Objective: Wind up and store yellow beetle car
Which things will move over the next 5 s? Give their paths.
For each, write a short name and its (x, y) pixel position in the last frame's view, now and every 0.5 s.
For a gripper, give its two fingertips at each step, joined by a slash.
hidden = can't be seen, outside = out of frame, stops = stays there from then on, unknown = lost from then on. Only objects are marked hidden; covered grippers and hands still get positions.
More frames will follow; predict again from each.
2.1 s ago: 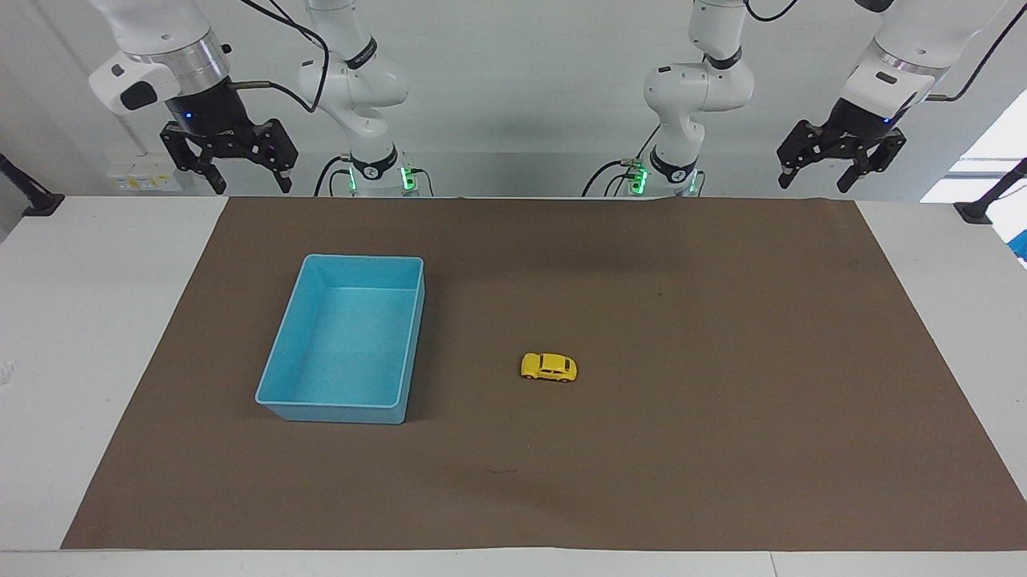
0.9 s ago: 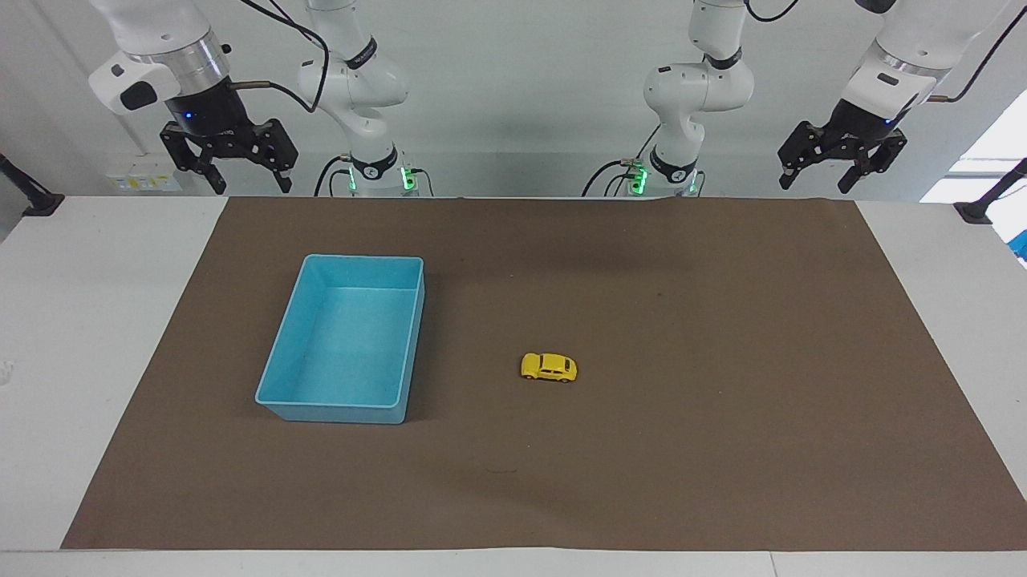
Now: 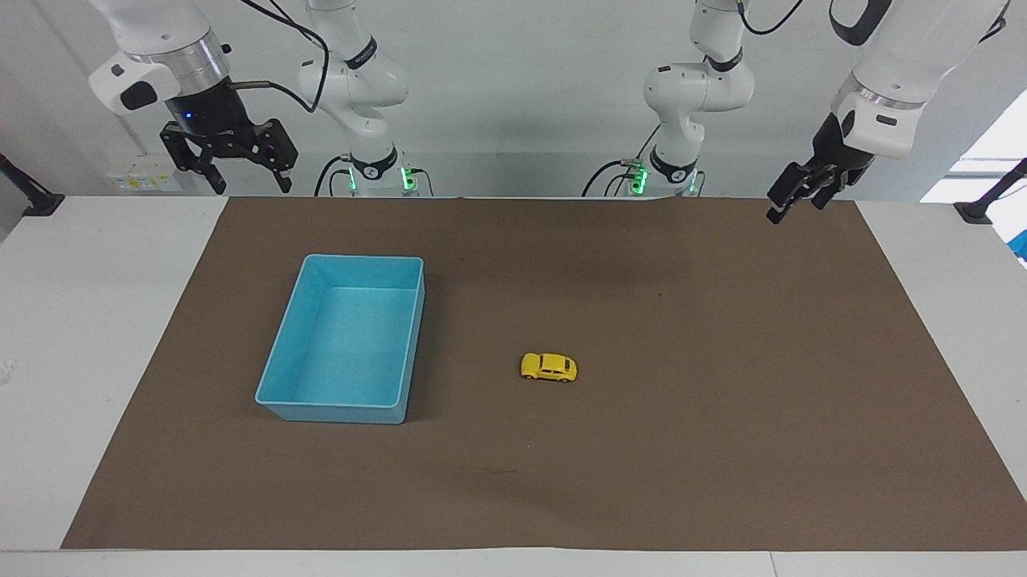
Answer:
robot's left gripper: (777, 218)/(819, 205) (742, 251)/(762, 223) (714, 291)/(713, 254) (653, 325)/(646, 286) (613, 349)/(606, 310) (592, 350)/(586, 311) (572, 352)/(566, 313) (547, 372)/(543, 333) (555, 376)/(550, 337) (557, 379)/(552, 340) (556, 372)/(554, 353)

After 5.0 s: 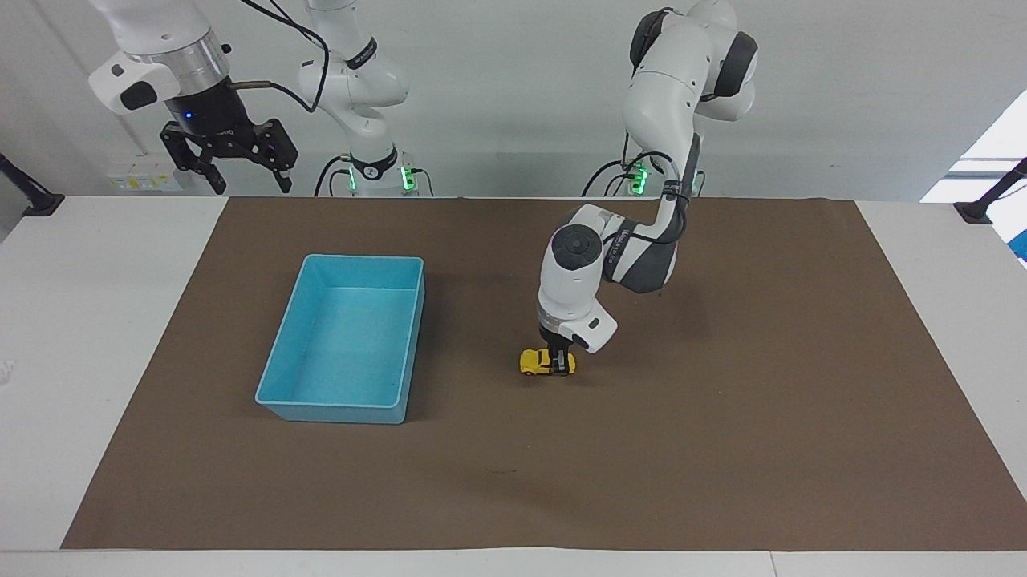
yellow beetle toy car: (547, 362) (549, 362) (561, 362) (585, 364) (604, 365) (611, 364) (572, 367) (486, 374) (441, 378) stops
robot's left gripper: (556, 372)/(553, 353) (558, 371)/(555, 352) (570, 372)/(566, 353) (596, 373)/(591, 354) (616, 373)/(610, 354) (623, 373)/(618, 354) (633, 381)/(623, 342) (634, 378)/(628, 336) (632, 377)/(629, 336) (640, 366)/(645, 326) (688, 349)/(704, 315)

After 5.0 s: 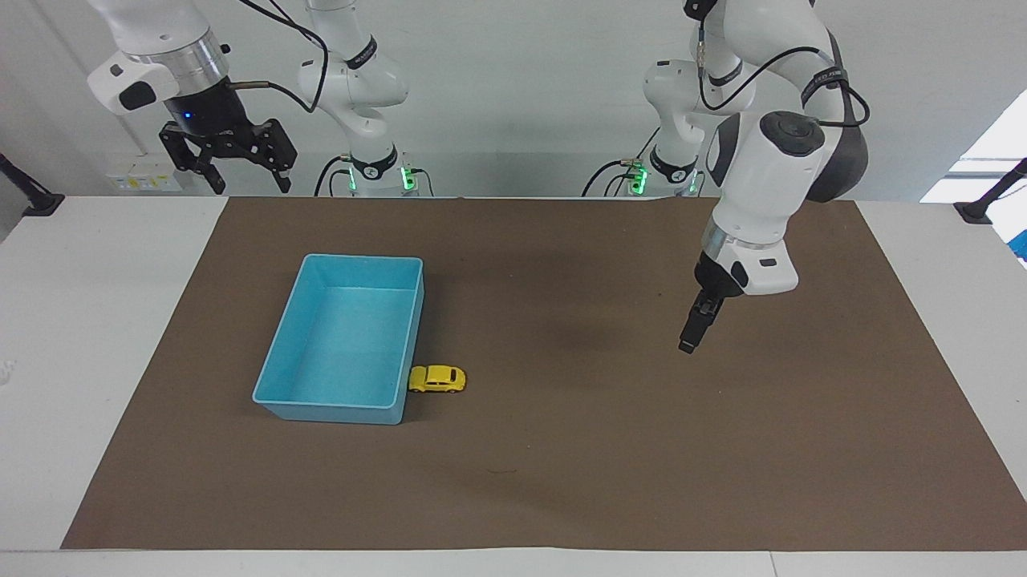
robot's left gripper: (691, 348)/(708, 314) (723, 313)/(763, 296) (761, 279)/(812, 274) (799, 237)/(856, 237) (808, 204)/(865, 204) (804, 188)/(861, 188) (797, 183)/(853, 184) stops
robot's right gripper: (222, 189)/(283, 188) (240, 199)/(304, 186) (273, 235)/(329, 206) (341, 289)/(381, 251) (388, 328)/(416, 287) (407, 348)/(430, 305) (422, 361)/(439, 318) (433, 380)/(446, 338) (440, 385)/(451, 343) (437, 386)/(446, 345) (430, 387)/(439, 348)

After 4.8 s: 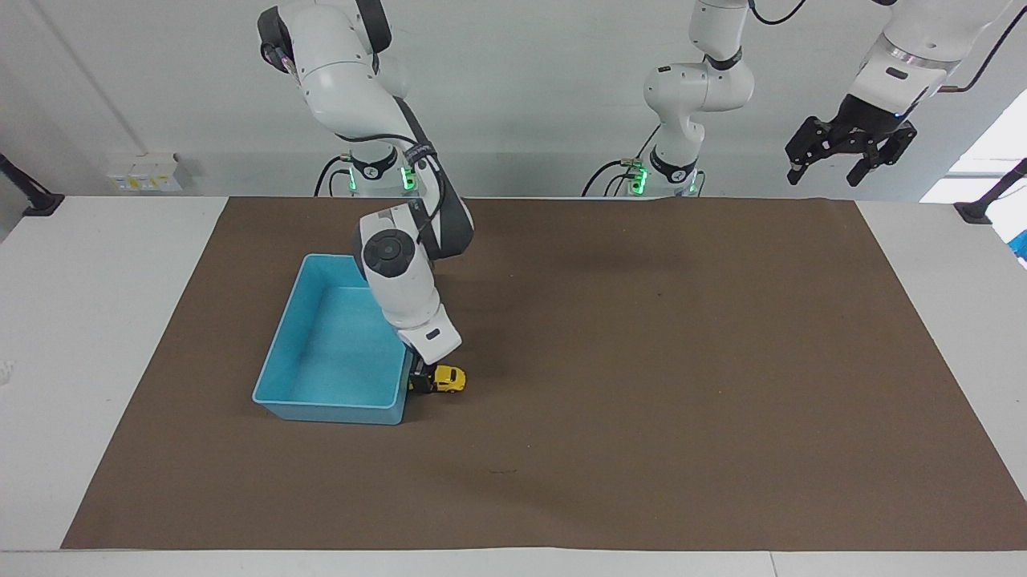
yellow beetle toy car: (436, 378) (436, 378) (439, 375) (442, 373) (447, 374) (447, 366) (435, 347) (409, 331) (382, 316) (367, 303) (351, 301)
robot's right gripper: (431, 387)/(441, 347) (430, 387)/(439, 350) (433, 385)/(439, 360) (437, 382)/(441, 363) (439, 386)/(443, 366) (441, 379)/(446, 359) (426, 357)/(431, 336) (402, 344)/(407, 323) (370, 322)/(376, 302) (359, 313)/(364, 293) (344, 311)/(349, 293)

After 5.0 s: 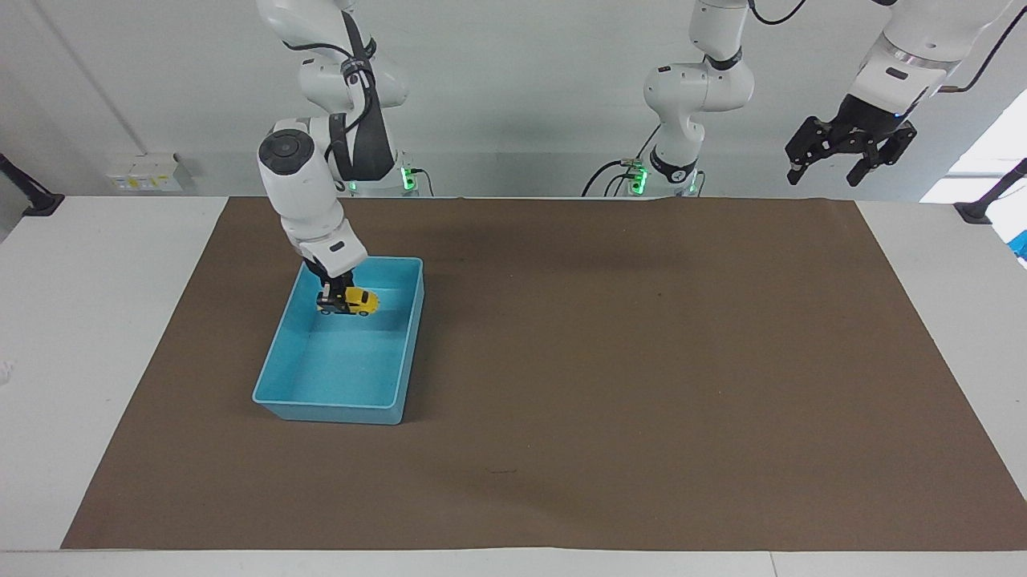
yellow beetle toy car: (350, 301) (348, 310) (353, 321) (360, 333) stops
robot's right gripper: (344, 311)/(348, 293) (342, 319)/(347, 301) (349, 332)/(354, 314) (354, 342)/(359, 325) (356, 345)/(361, 326) (355, 350)/(365, 315) (349, 346)/(360, 310) (339, 336)/(351, 298) (334, 328)/(348, 289) (326, 314)/(341, 273) (325, 276)/(342, 236)

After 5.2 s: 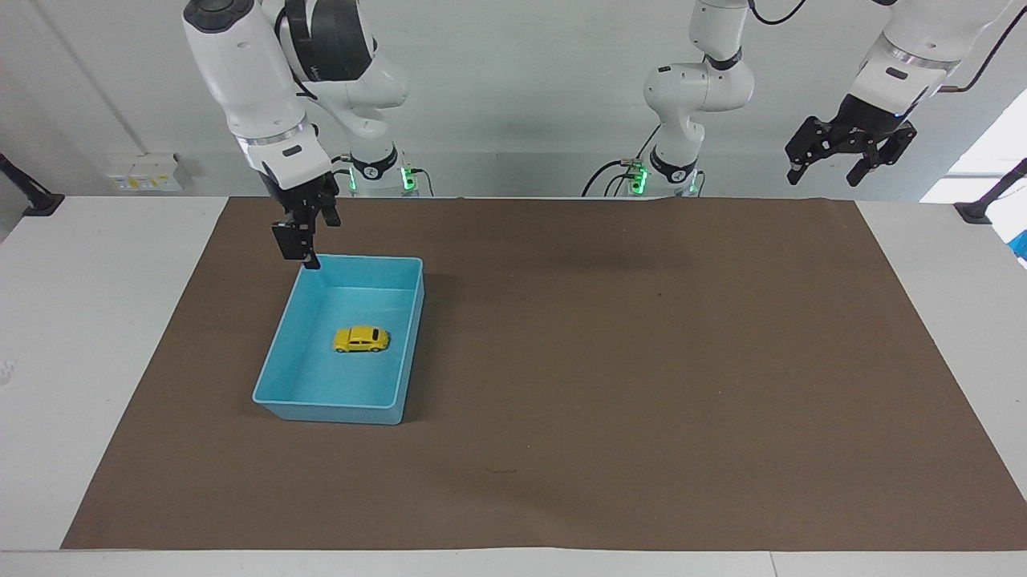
robot's right gripper: (314, 266)/(333, 227) (285, 259)/(310, 220) (275, 244)/(308, 206) (249, 230)/(296, 196) (242, 204)/(301, 180) (246, 198)/(307, 183) (246, 194)/(308, 183) (249, 194)/(310, 182) (252, 190)/(313, 182) (242, 184)/(304, 177) (238, 181)/(300, 175)

